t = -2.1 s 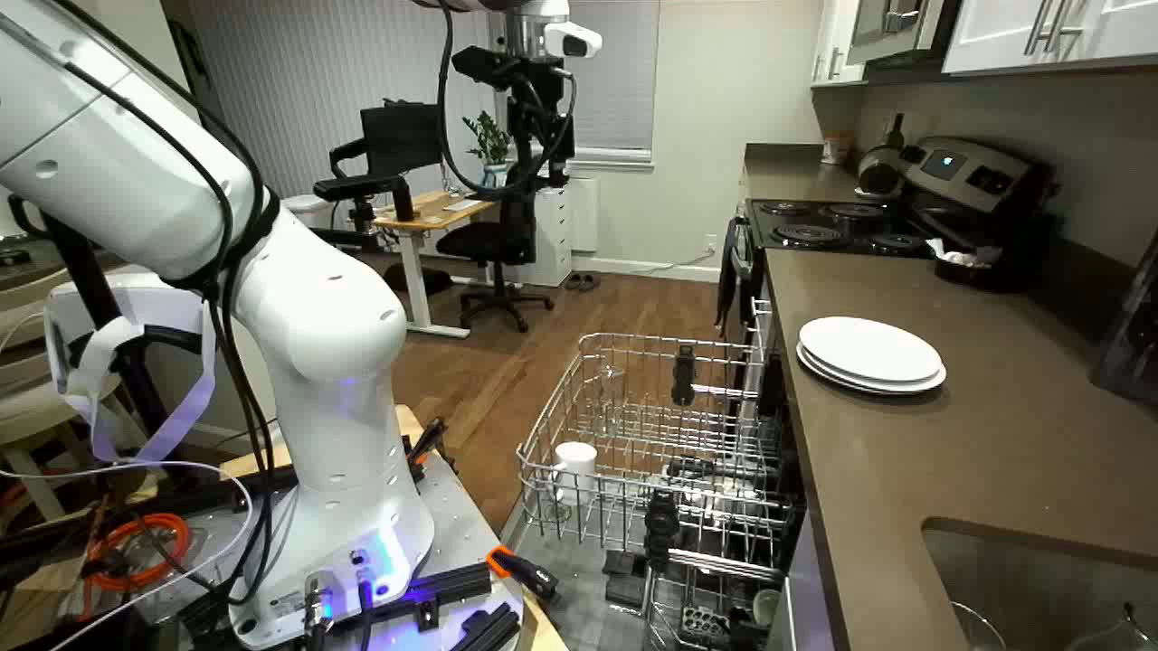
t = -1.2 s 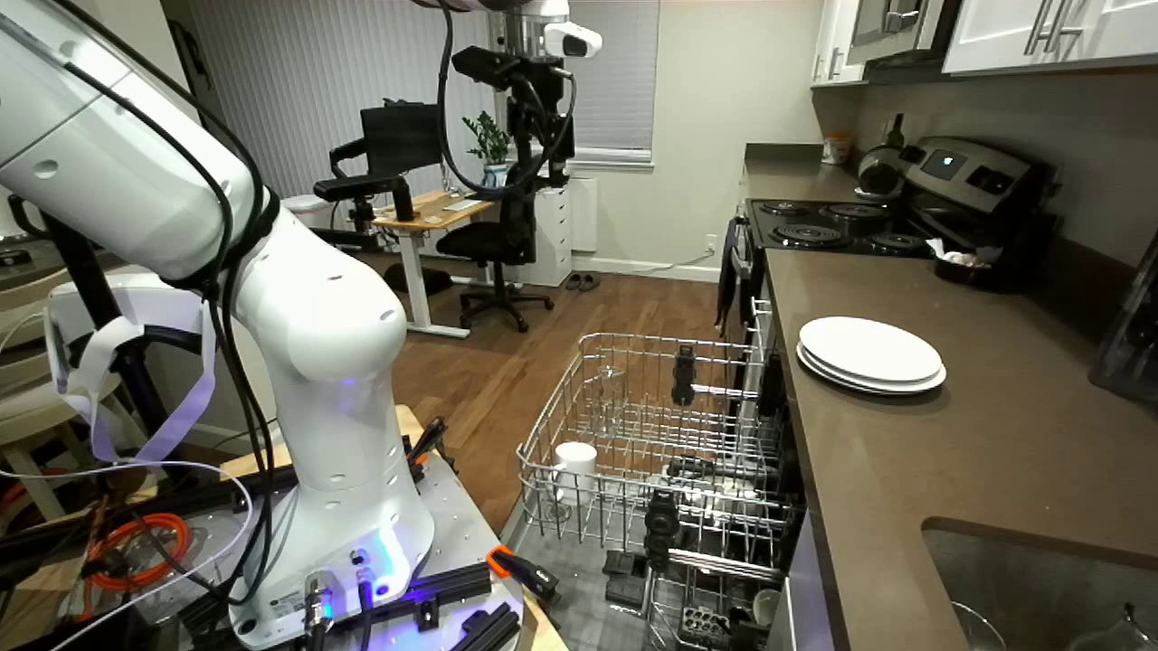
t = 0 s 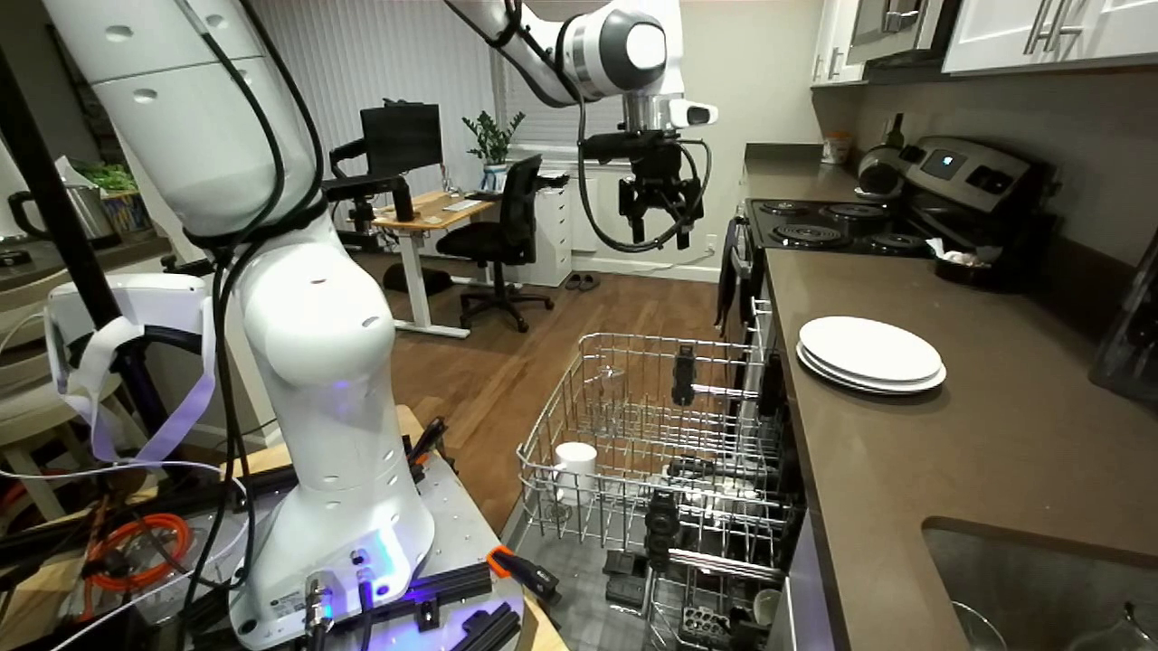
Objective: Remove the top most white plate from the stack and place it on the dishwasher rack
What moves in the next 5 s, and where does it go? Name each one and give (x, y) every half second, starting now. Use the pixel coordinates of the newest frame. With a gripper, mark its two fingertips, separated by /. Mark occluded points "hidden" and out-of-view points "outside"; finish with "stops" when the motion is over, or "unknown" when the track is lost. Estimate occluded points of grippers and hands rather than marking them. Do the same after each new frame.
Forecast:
gripper: (682, 249)/(641, 244) (699, 265)/(658, 264) (761, 287)/(718, 298) (822, 300)/(775, 317) (833, 304)/(789, 320) (821, 308)/(792, 320) (821, 326)/(796, 335) (820, 330)/(805, 336) (820, 330)/(808, 334) (816, 326)/(811, 327) (798, 320)/(795, 322)

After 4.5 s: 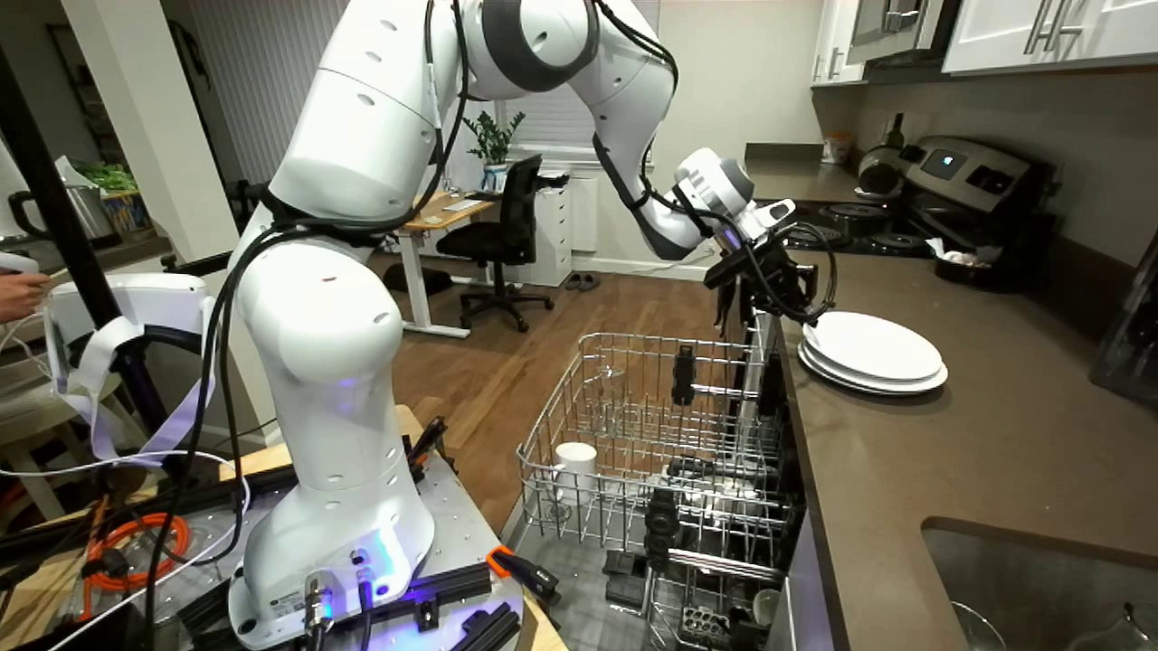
white plate: (872, 345) (863, 343) (854, 342) (847, 340) (850, 340) (853, 341) (846, 334) (810, 317) (748, 297) (701, 303) (673, 316)
gripper: (815, 325)/(811, 327) (797, 320)/(794, 321) (800, 319)/(783, 328) (802, 325)/(791, 331) (819, 320)/(797, 333) (813, 326)/(805, 331) (809, 318)/(805, 321) (771, 296)/(768, 299) (711, 276)/(709, 278) (667, 269)/(665, 271) (655, 281)/(652, 281)

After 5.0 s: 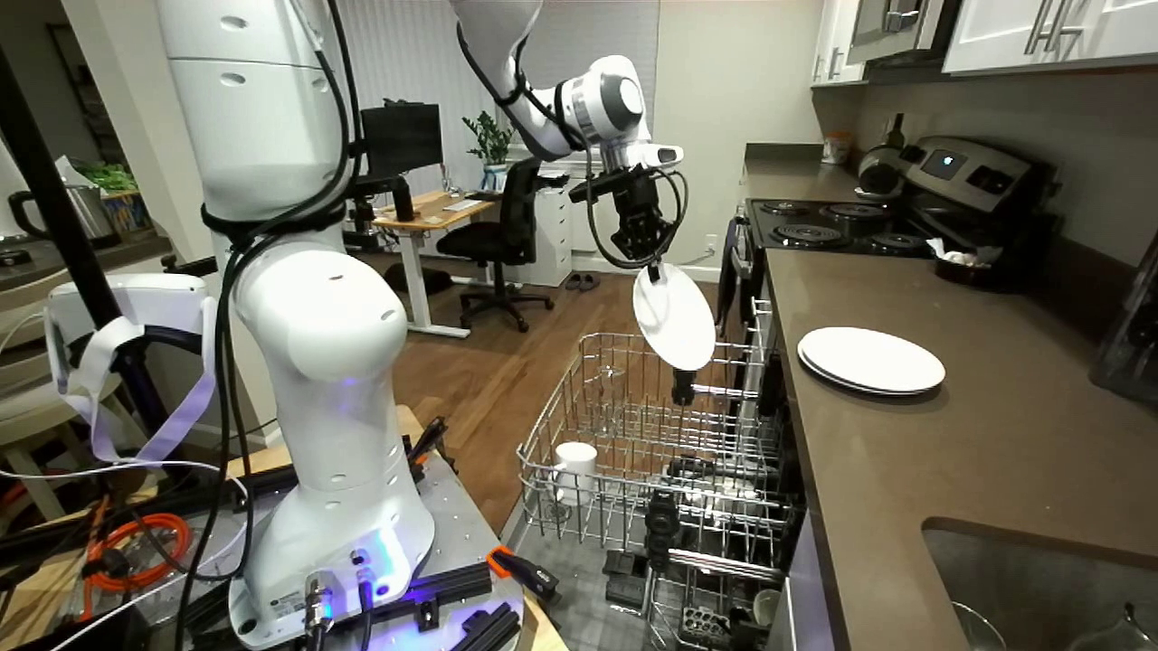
white plate: (673, 316) (639, 339) (616, 361) (608, 381) (606, 406) (611, 421) (616, 429) (616, 437) (615, 447) stops
gripper: (655, 281)/(652, 281) (624, 298)/(621, 297) (599, 327)/(595, 327) (598, 346)/(595, 345) (600, 374)/(597, 373) (609, 386)/(606, 385) (617, 393)/(614, 392) (618, 403)/(615, 401) (617, 417)/(614, 415) (625, 426)/(613, 421) (645, 411)/(611, 398)

